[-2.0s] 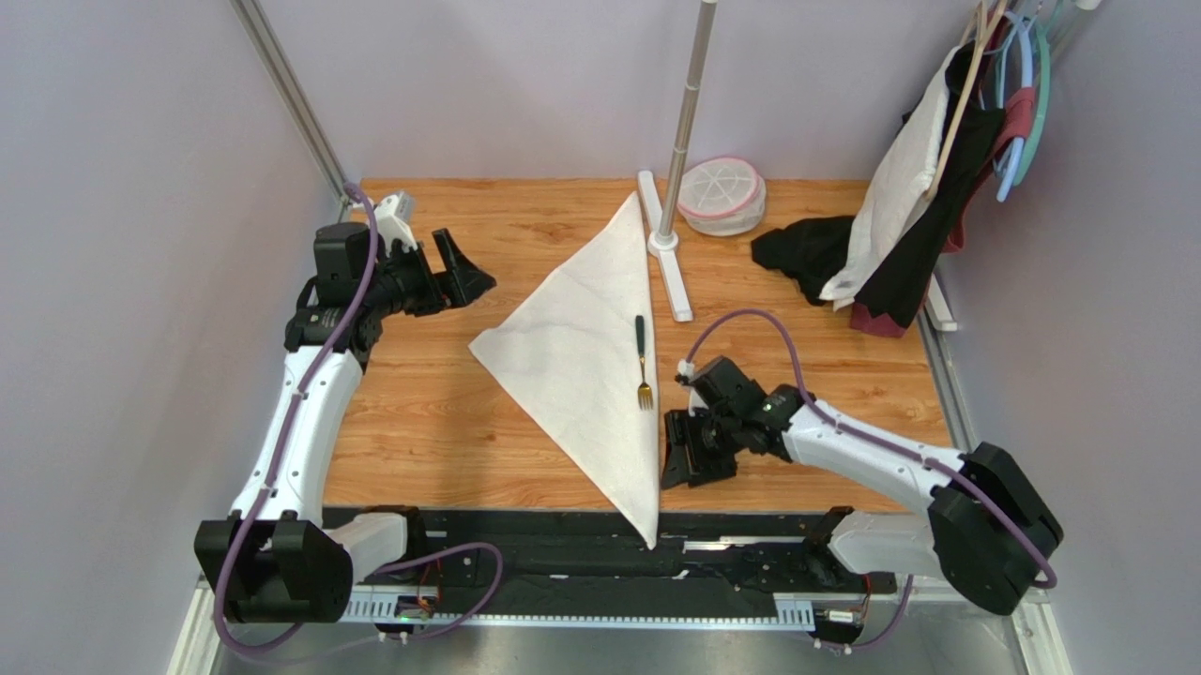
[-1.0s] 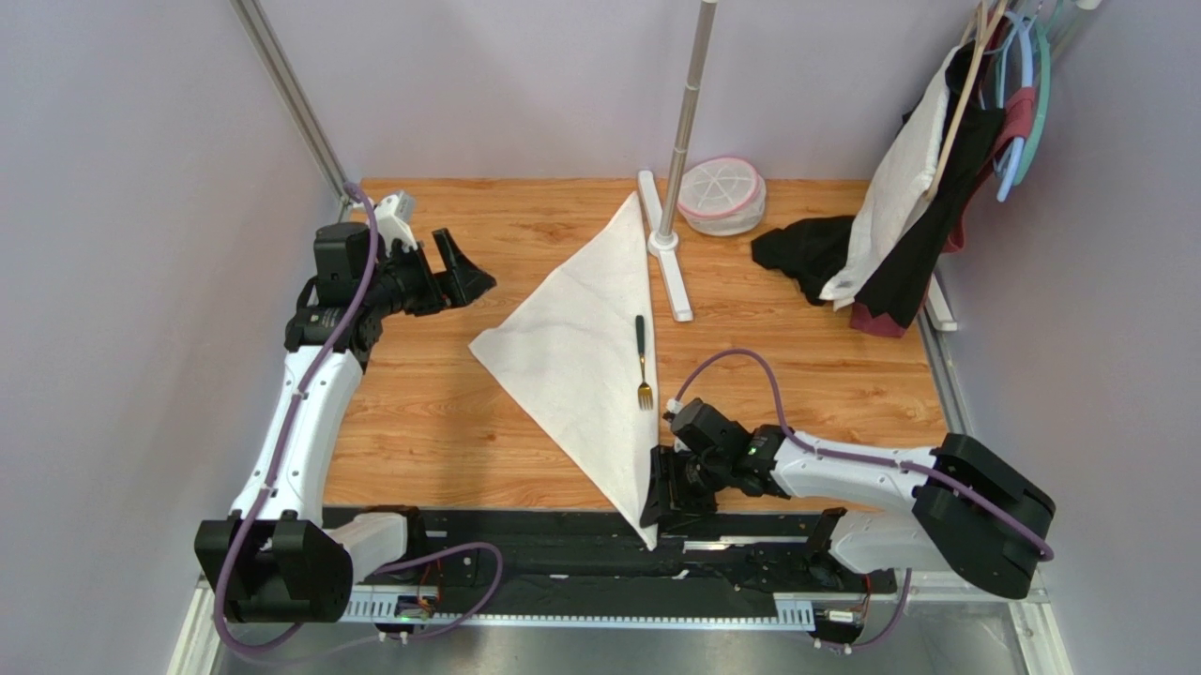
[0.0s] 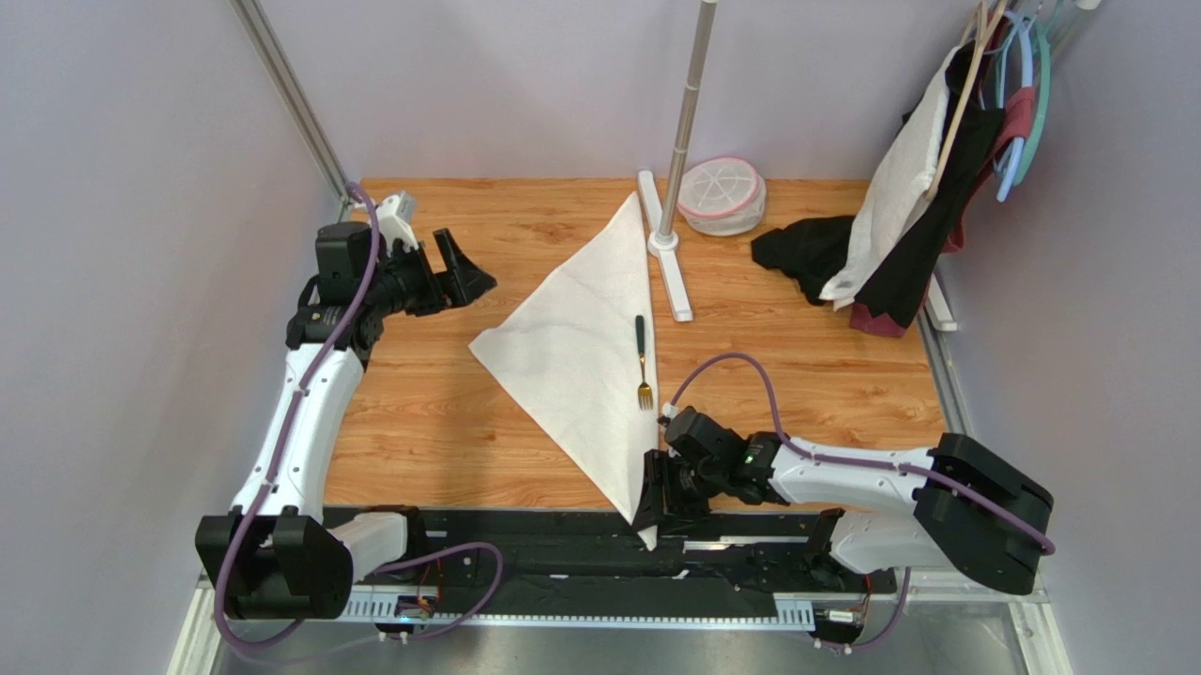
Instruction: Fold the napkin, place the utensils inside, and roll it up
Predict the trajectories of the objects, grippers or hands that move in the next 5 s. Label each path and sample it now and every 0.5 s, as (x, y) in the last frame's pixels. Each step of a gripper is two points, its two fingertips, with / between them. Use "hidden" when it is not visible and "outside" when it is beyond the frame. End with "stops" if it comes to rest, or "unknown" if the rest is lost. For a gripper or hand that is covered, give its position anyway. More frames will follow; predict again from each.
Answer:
white cloth napkin: (585, 362) (585, 362) (585, 362) (585, 362) (585, 362) (585, 362) (585, 359) (585, 349) (585, 340) (584, 334) (584, 331)
robot's right gripper: (633, 529)/(656, 531) (634, 530)/(656, 532) (634, 531)/(656, 532) (642, 541)/(658, 542) (644, 545)/(656, 545) (648, 545)/(649, 545) (654, 536)/(655, 536) (648, 459)/(648, 459) (648, 387)/(649, 387) (647, 356)/(648, 356) (651, 339)/(652, 339)

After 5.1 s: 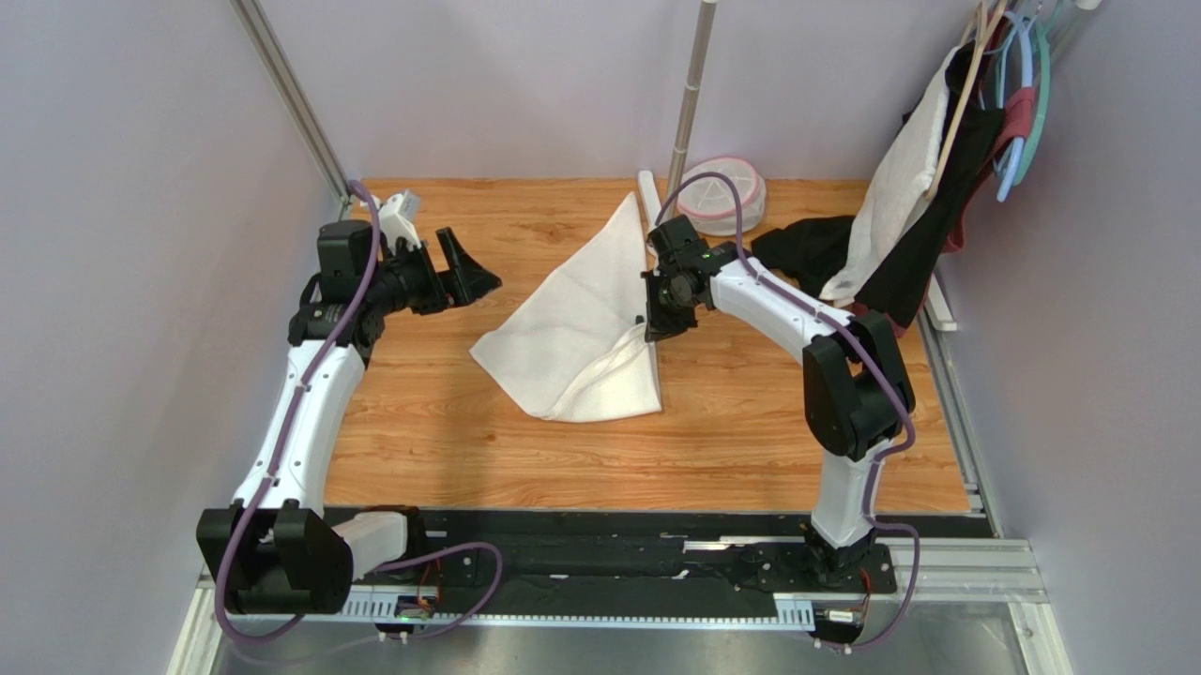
robot's right gripper: (651, 337)/(652, 337) (651, 332)/(651, 332) (651, 325)/(651, 325) (635, 314)/(658, 315) (637, 316)/(663, 317) (643, 328)/(660, 330) (637, 310)/(650, 313) (637, 315)/(642, 316) (639, 314)/(639, 314) (644, 312)/(644, 312) (640, 307)/(655, 310)

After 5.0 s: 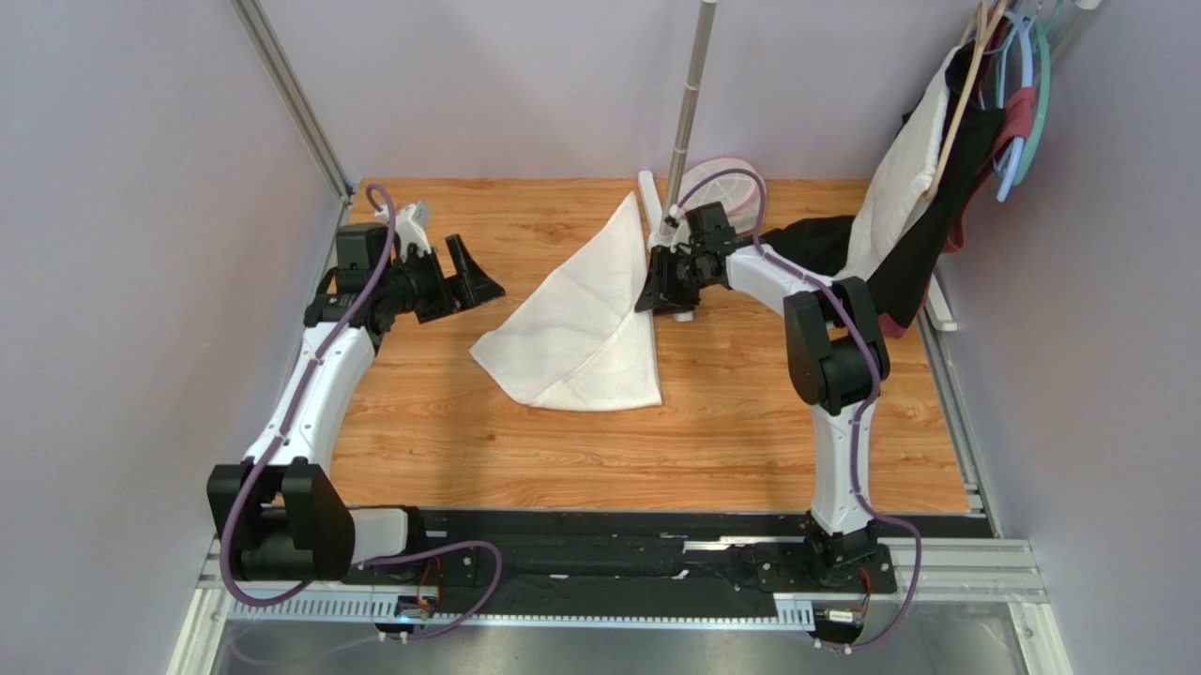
white cloth napkin: (584, 326) (584, 326) (582, 327) (576, 332) (516, 366) (493, 378) stops
robot's right gripper: (640, 307)/(655, 310) (648, 328)/(666, 332) (651, 340)/(657, 341) (644, 356)/(644, 356) (554, 415)/(554, 415) (567, 364)/(591, 368) (639, 307)/(663, 313) (637, 298)/(660, 306) (638, 290)/(654, 297) (647, 293)/(653, 296) (653, 289)/(653, 289)

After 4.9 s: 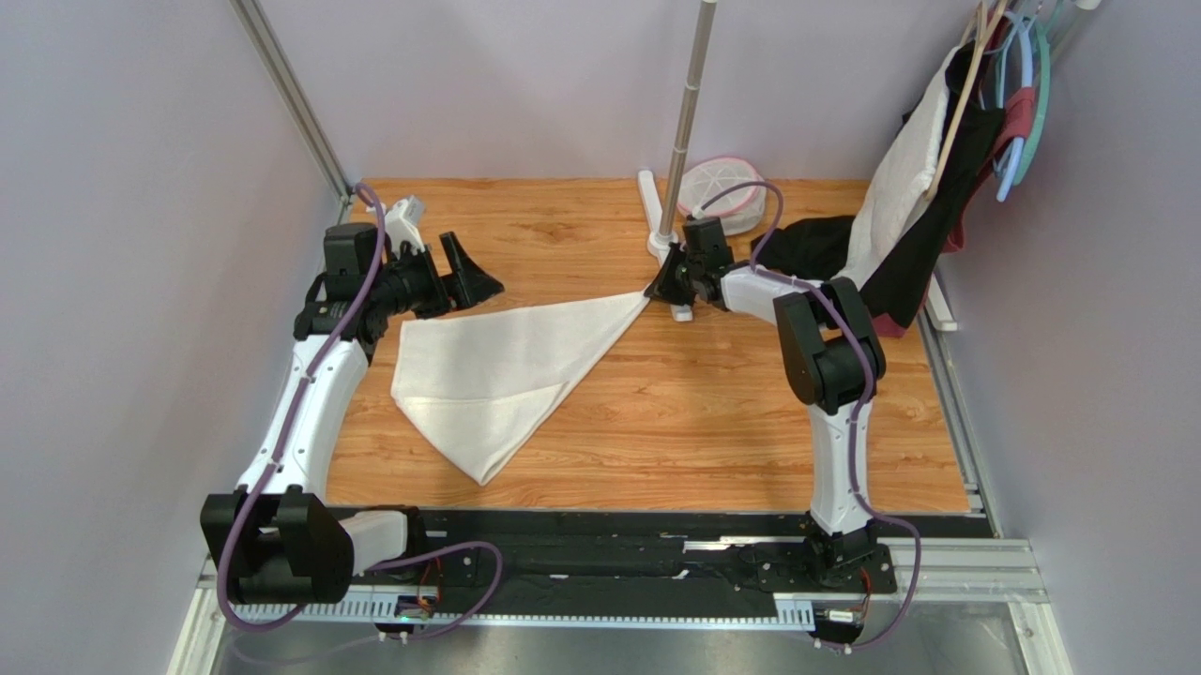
white cloth napkin: (497, 377) (522, 358) (514, 362) (505, 369) stops
robot's left gripper: (466, 295)/(500, 286) (466, 295)/(501, 286) (466, 295)/(501, 286) (466, 295)/(501, 286) (466, 295)/(501, 286) (466, 295)/(501, 286) (466, 295)/(501, 286) (465, 295)/(500, 285) (451, 297)/(490, 285) (437, 312)/(479, 299) (438, 314)/(480, 302)
robot's right gripper: (651, 291)/(651, 291) (666, 268)/(666, 268) (592, 281)/(592, 281) (524, 333)/(524, 333) (503, 358)/(503, 358) (506, 400)/(506, 400) (505, 428)/(505, 428) (507, 447)/(525, 439) (556, 334)/(579, 323) (564, 328)/(579, 325) (554, 349)/(560, 348)

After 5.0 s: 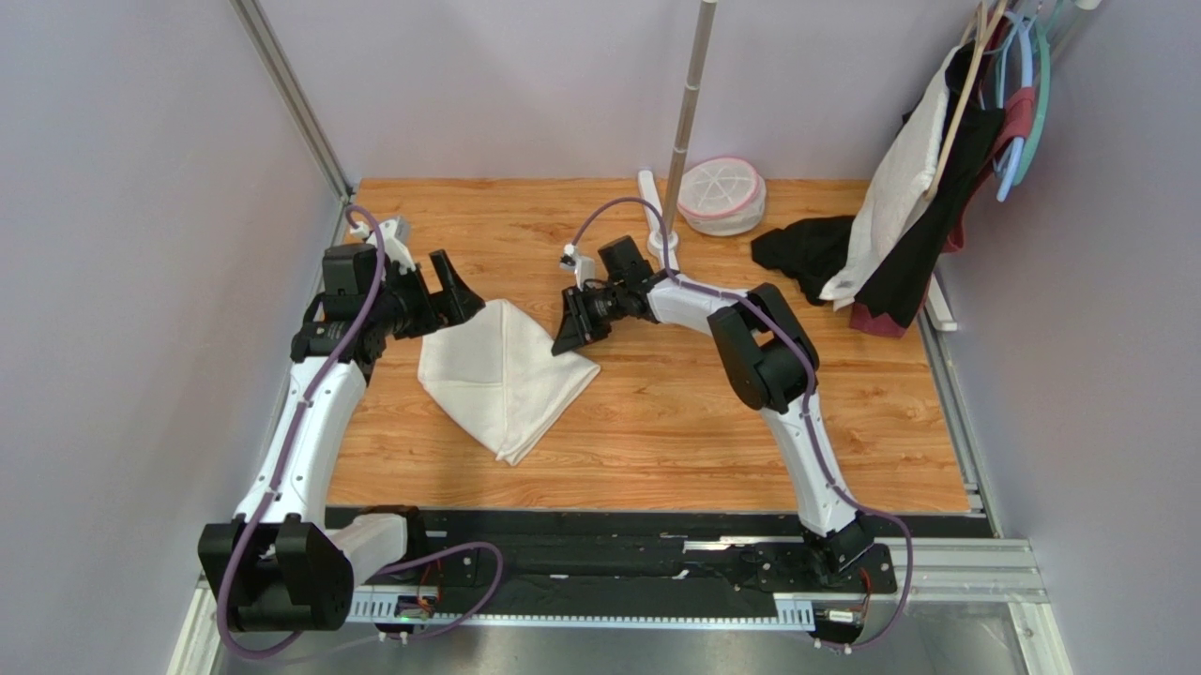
white cloth napkin: (503, 375) (536, 371) (594, 373) (600, 371) (598, 371) (596, 371) (597, 371) (600, 368) stops
robot's left gripper: (439, 314)/(480, 302) (442, 321)/(484, 309) (492, 389)/(530, 376) (517, 418)/(542, 406) (527, 432)/(546, 423) (538, 438)/(549, 432) (541, 436)/(541, 436) (546, 411)/(546, 411) (540, 410)/(540, 410) stops
robot's right gripper: (556, 350)/(559, 349) (596, 365)/(596, 365) (650, 390)/(650, 390) (652, 393)/(652, 393) (651, 392)/(651, 392) (648, 391)/(648, 391) (647, 390)/(647, 390) (651, 400)/(687, 401) (610, 436)/(641, 403) (587, 449)/(603, 410) (586, 429)/(591, 418)

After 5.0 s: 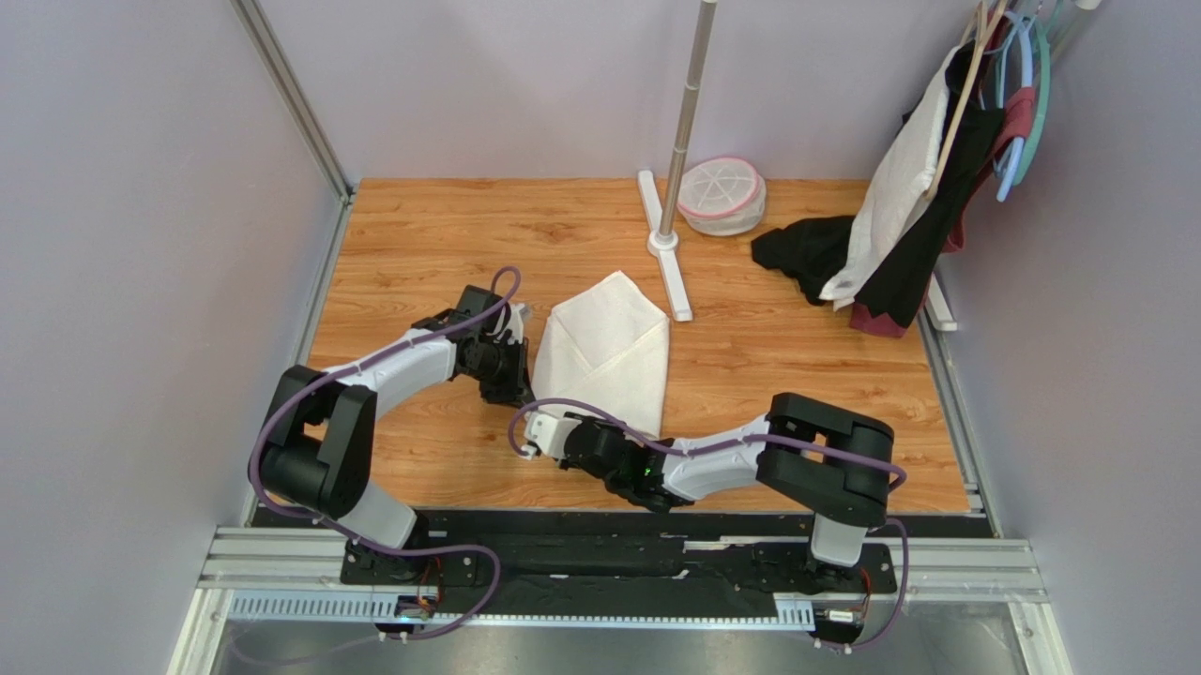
white cloth napkin: (600, 362) (599, 366) (599, 369) (599, 369) (599, 369) (599, 369) (599, 370) (597, 377) (591, 379) (590, 383) (589, 389)
robot's left gripper: (535, 407)/(535, 407) (517, 405)/(544, 402) (480, 394)/(517, 387) (503, 418)/(536, 406) (521, 416)/(537, 410) (536, 411)/(536, 411) (538, 402)/(538, 402) (530, 409)/(530, 409) (528, 409)/(528, 409) (526, 411)/(526, 411) (515, 410)/(524, 407)
robot's right gripper: (586, 429)/(591, 418) (581, 433)/(581, 433) (580, 436)/(580, 436) (582, 430)/(582, 430) (579, 431)/(579, 431) (580, 430)/(580, 430) (571, 427)/(583, 409) (544, 437)/(565, 404) (539, 449)/(556, 419) (545, 439)/(549, 430) (535, 436)/(535, 435)

